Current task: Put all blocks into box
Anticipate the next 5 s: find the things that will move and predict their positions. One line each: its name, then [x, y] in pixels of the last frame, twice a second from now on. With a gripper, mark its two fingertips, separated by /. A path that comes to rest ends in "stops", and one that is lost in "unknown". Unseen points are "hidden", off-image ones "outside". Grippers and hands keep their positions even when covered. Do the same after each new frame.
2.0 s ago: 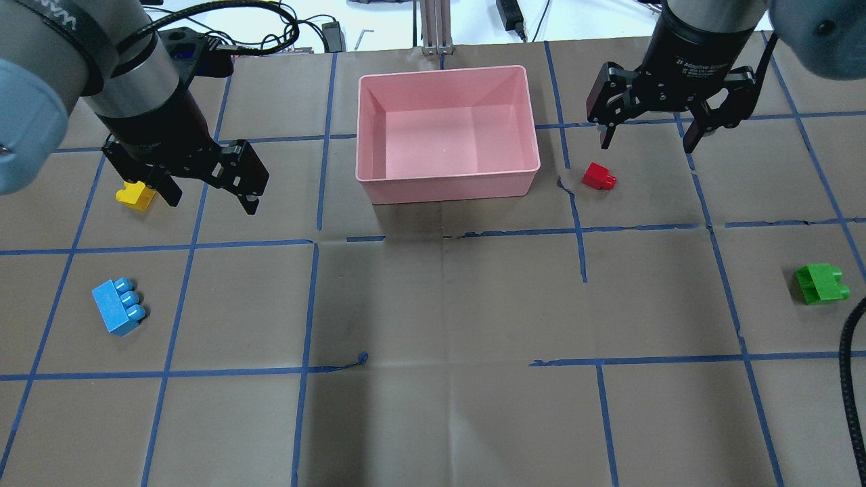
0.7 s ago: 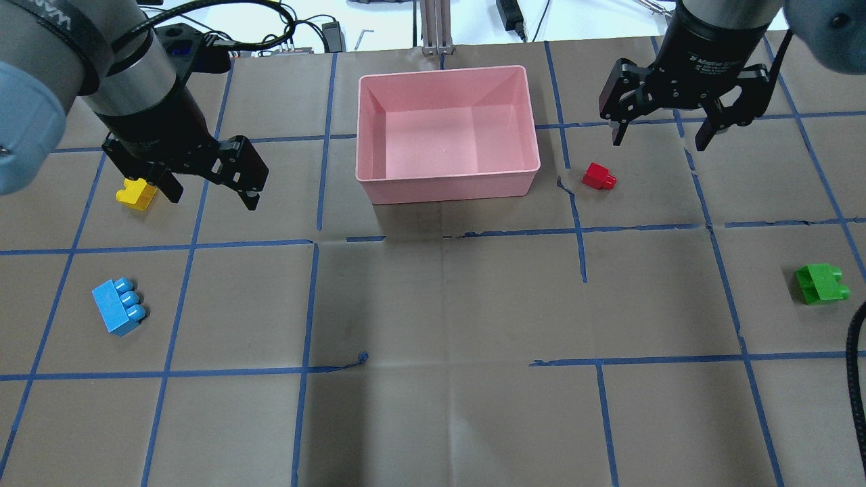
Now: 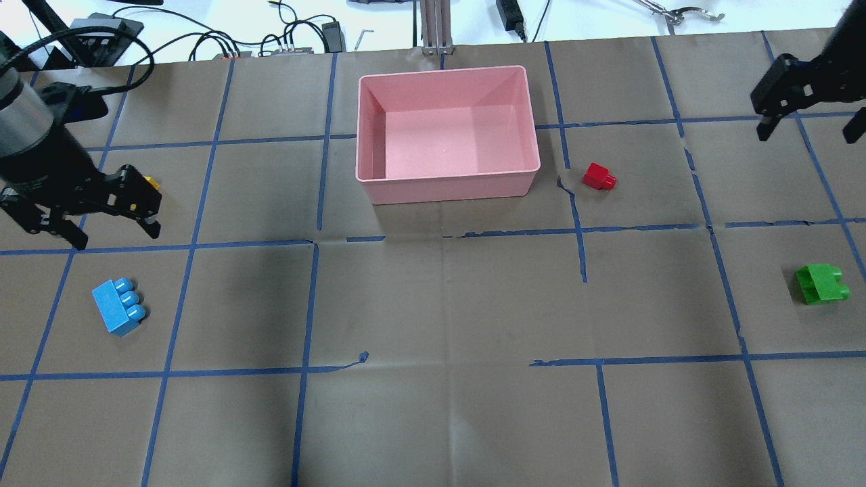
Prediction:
blue block: [119, 306] [119, 306] [119, 306] [119, 306] [117, 307] [112, 311] [138, 272] [207, 203] [313, 151] [396, 129] [415, 140]
green block: [820, 284] [820, 284] [820, 284] [820, 284] [820, 284] [820, 284] [820, 284] [826, 270] [834, 209] [813, 149] [737, 130]
robot's left gripper: [91, 240]/[157, 230] [48, 264]/[104, 244] [57, 272]/[108, 250] [87, 291]/[134, 269] [95, 303]/[142, 281] [99, 309]/[132, 293] [115, 284]/[145, 267] [193, 203]/[221, 182] [304, 151]/[326, 125] [392, 123]/[408, 97] [408, 124]/[425, 96]
robot's right gripper: [764, 138]/[843, 141] outside outside [834, 271]/outside [806, 277]/[859, 281] [798, 282]/[849, 286] [803, 286]/[839, 288] [807, 278]/[842, 280] [819, 212]/[857, 212] [795, 135]/[839, 138] [707, 120]/[749, 121]

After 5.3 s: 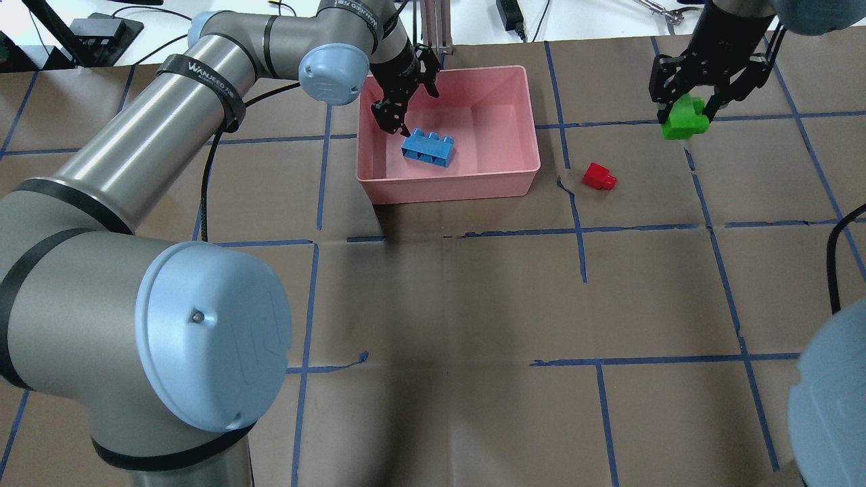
green block: [686, 118] [612, 105] [539, 92] [501, 112] [480, 147] stops
yellow block: hidden hidden [137, 193] [137, 193] [137, 193] [137, 193] [137, 193] [138, 196] [135, 195] [177, 169] [281, 122]
robot's left gripper: [401, 130]/[427, 94] [310, 138]/[349, 112] [188, 150]/[235, 139] [125, 175]/[169, 180] [111, 180]/[147, 196] [112, 182]/[145, 199] [117, 182]/[150, 197] [125, 182]/[154, 195] [122, 187]/[146, 194] [158, 164]/[186, 163] [271, 120]/[299, 107]
robot's right gripper: [662, 121]/[701, 121] [622, 107]/[660, 106] [532, 87]/[568, 86] [462, 114]/[493, 114] [449, 120]/[496, 121] [461, 97]/[511, 98] [536, 69]/[590, 64] [604, 93]/[655, 82] [604, 148]/[649, 132] [593, 169]/[630, 147] [586, 183]/[620, 160]

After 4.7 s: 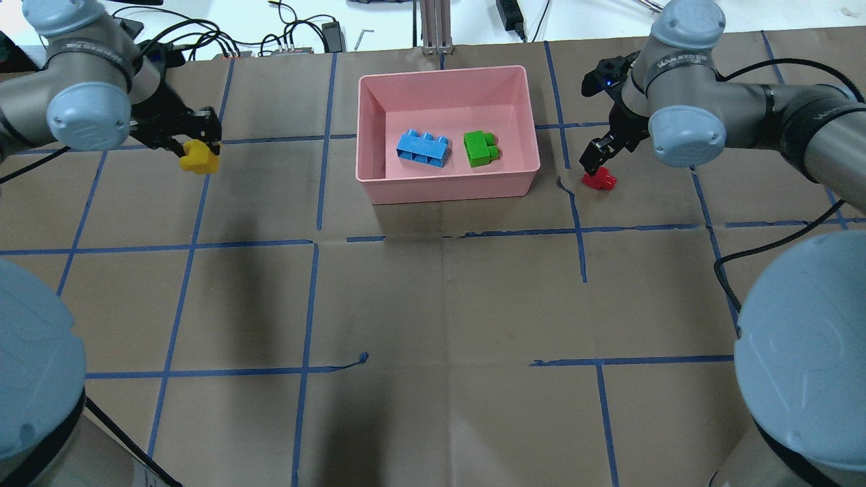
yellow block: [199, 157] [323, 105] [408, 86] [437, 102] [437, 114] stops
red block: [599, 177] [599, 177] [599, 177] [603, 175] [609, 159] [605, 116] [576, 65] [507, 89] [457, 105] [453, 106] [462, 107]
robot's left gripper: [190, 151]/[220, 147] [311, 106]/[337, 89] [394, 92]/[413, 68] [415, 108]/[438, 75] [384, 112]/[417, 85] [289, 117]/[340, 108] [224, 158]/[284, 164] [209, 177]/[275, 186] [178, 202]/[247, 212] [159, 178]/[230, 189] [146, 182]/[219, 194]
robot's right gripper: [590, 173]/[626, 151] [585, 186]/[618, 163] [585, 185]/[616, 165] [592, 180]/[608, 169] [596, 165]/[609, 157] [603, 119]/[618, 112] [561, 68]/[580, 65] [492, 84]/[510, 85] [444, 106]/[483, 109] [444, 105]/[490, 108] [455, 109]/[502, 106]

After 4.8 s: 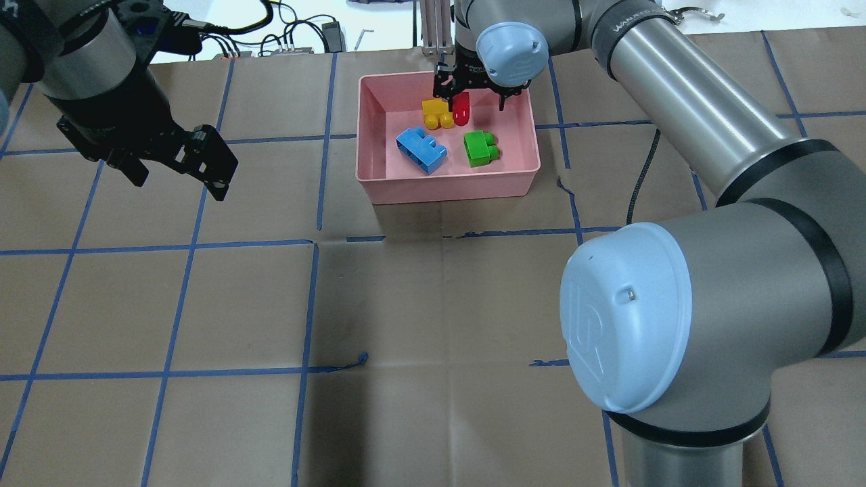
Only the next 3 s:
red block: [460, 108] [467, 106] [461, 113] [442, 131] stops
robot's left gripper: [148, 179]/[221, 191] [147, 184]/[220, 194] [156, 185]/[229, 191] [178, 174]/[247, 178] stops
robot's right gripper: [452, 109]/[498, 108] [462, 106]/[509, 99] [457, 103]/[504, 104] [457, 91]/[503, 101] [491, 65]/[543, 74] [570, 64]/[631, 66] [601, 133]/[672, 134]

